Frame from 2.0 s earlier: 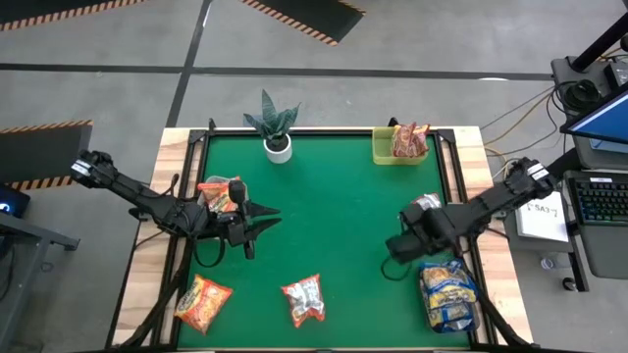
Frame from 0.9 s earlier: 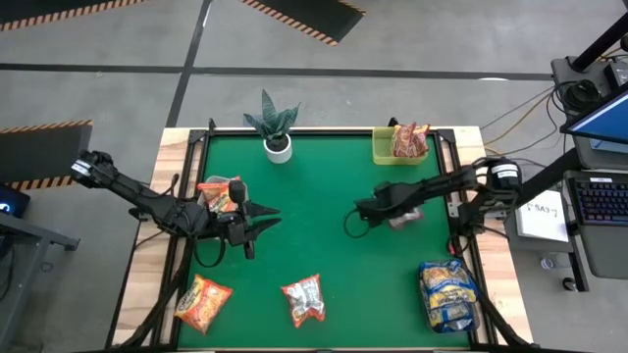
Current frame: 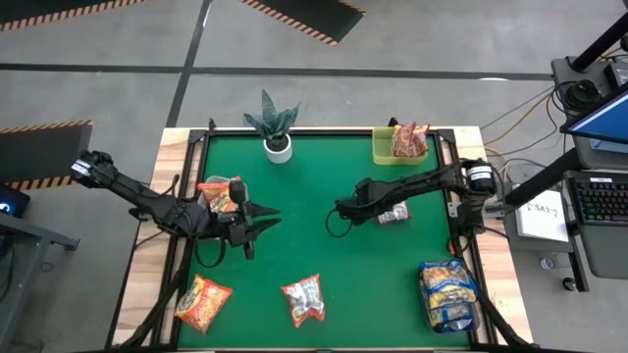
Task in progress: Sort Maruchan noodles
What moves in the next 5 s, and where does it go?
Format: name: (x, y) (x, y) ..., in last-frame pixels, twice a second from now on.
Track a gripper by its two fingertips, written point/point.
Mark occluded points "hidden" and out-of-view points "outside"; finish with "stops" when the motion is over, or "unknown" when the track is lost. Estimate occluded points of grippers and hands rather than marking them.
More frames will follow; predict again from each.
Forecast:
dark red and silver noodle packet: (391, 208) (391, 208) (369, 197) (363, 192) (357, 187) (360, 190) (362, 194) (347, 205) (341, 210) stops
robot's left gripper: (280, 212)/(281, 218) (280, 212)/(281, 218) (280, 213)/(281, 218) (280, 212)/(281, 218) (280, 213)/(281, 218) (283, 213)/(283, 219) (292, 203)/(293, 208) (310, 208)/(310, 213) (332, 210)/(331, 215) stops
robot's right gripper: (371, 206)/(383, 200) (375, 208)/(383, 204) (359, 206)/(359, 205) (321, 205)/(322, 205) (350, 181)/(350, 181) (357, 183)/(357, 183) (370, 192)/(370, 192) (346, 204)/(347, 204) (350, 203)/(358, 199) (351, 199)/(363, 193) (337, 208)/(350, 203)

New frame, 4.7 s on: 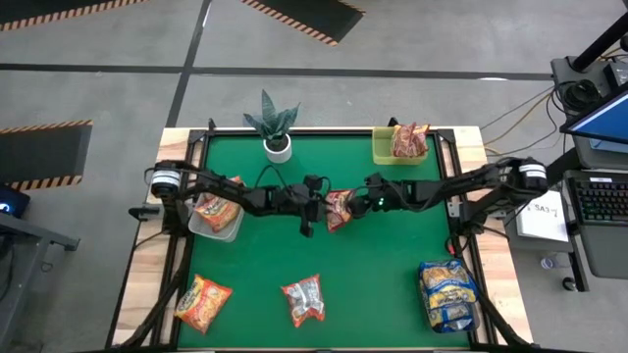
dark red and silver noodle packet: (339, 210) (340, 208) (340, 206) (348, 190) (365, 153) (376, 145) (384, 144) (390, 143) stops
robot's left gripper: (332, 205)/(331, 210) (336, 207)/(335, 212) (327, 204)/(326, 208) (308, 199)/(308, 199) (283, 197)/(283, 197) (262, 192)/(262, 192) (256, 190)/(256, 190) stops
robot's right gripper: (347, 203)/(360, 197) (333, 209)/(345, 203) (334, 205)/(339, 203) (337, 194)/(340, 192) (358, 153)/(363, 152) (390, 131)/(395, 131) (386, 138)/(391, 137) (387, 147)/(392, 146) (386, 141)/(394, 139) (386, 133)/(390, 132) (385, 131)/(390, 129)

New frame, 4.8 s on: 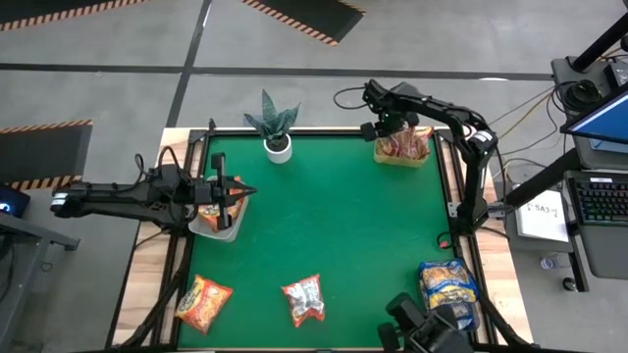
robot's left gripper: (257, 190)/(257, 190) (262, 192)/(262, 192) (282, 214)/(282, 214) (289, 241)/(289, 241) (289, 268)/(288, 271) (303, 283)/(299, 298) (301, 288)/(298, 300) (298, 291)/(298, 291) (294, 266)/(294, 266) (298, 273)/(297, 293) (298, 277)/(296, 303)
robot's right gripper: (385, 135)/(388, 134) (383, 130)/(390, 127) (351, 188)/(354, 180) (352, 215)/(353, 208) (366, 202)/(366, 195) (371, 200)/(372, 194) stops

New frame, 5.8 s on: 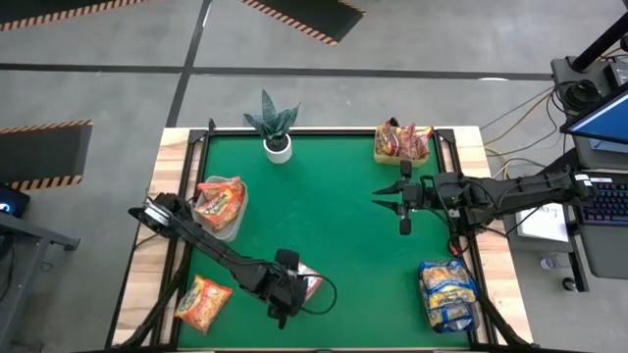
orange and silver noodle packet: (302, 284) (305, 283) (280, 253) (244, 228) (222, 216) (222, 220) stops
robot's left gripper: (297, 273)/(292, 297) (296, 283)/(295, 289) (280, 260)/(280, 261) (231, 230)/(231, 230) (220, 226)/(220, 226) (218, 221)/(220, 222) (212, 215)/(218, 216) (239, 226)/(240, 228) (222, 221)/(222, 221) (228, 222)/(228, 222) (221, 269)/(221, 269)

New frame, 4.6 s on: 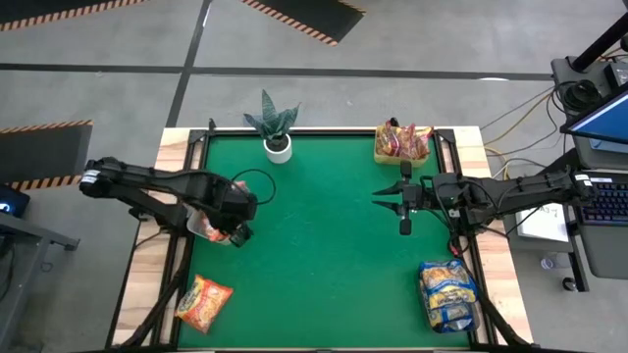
orange and yellow noodle packet: (203, 303) (203, 303) (223, 294) (252, 281) (281, 268) stops
robot's left gripper: (232, 229)/(232, 229) (207, 285)/(207, 285) (205, 298)/(205, 298) (216, 297)/(216, 297) (265, 287)/(265, 287) (269, 282)/(269, 282) (279, 278)/(279, 278) stops
robot's right gripper: (372, 201)/(372, 195) (372, 201)/(372, 196) (372, 201)/(372, 195) (372, 201)/(372, 195) (372, 201)/(372, 195) (366, 208)/(366, 203) (348, 213)/(347, 208) (331, 224)/(331, 220) (322, 237)/(323, 233) (314, 246)/(314, 242) (313, 250)/(317, 238)

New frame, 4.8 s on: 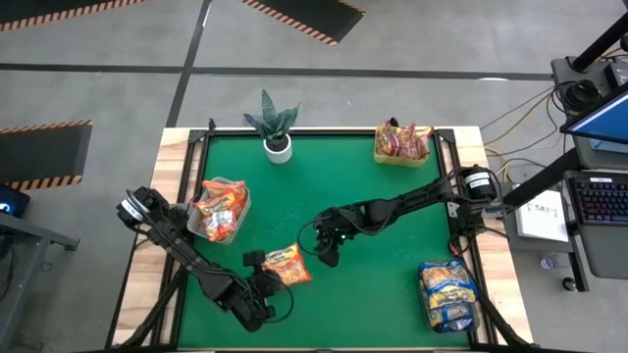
orange and yellow noodle packet: (285, 267) (284, 267) (278, 269) (277, 271) (276, 272) (275, 273) (272, 273) (270, 268) (267, 258) (245, 206) (238, 187)
robot's left gripper: (281, 279)/(281, 279) (277, 278)/(277, 278) (270, 280)/(270, 280) (264, 290)/(264, 290) (265, 292)/(265, 292) (265, 290)/(265, 290) (267, 289)/(267, 289) (266, 288)/(266, 288) (256, 279)/(256, 279) (235, 227)/(235, 227) (221, 200)/(221, 200)
robot's right gripper: (314, 249)/(316, 240) (318, 252)/(324, 236) (307, 254)/(314, 240) (292, 260)/(298, 246) (281, 271)/(284, 257) (277, 274)/(278, 260) (271, 279)/(271, 266) (270, 274)/(271, 267) (267, 256)/(267, 252) (247, 206)/(248, 200) (240, 184)/(241, 178)

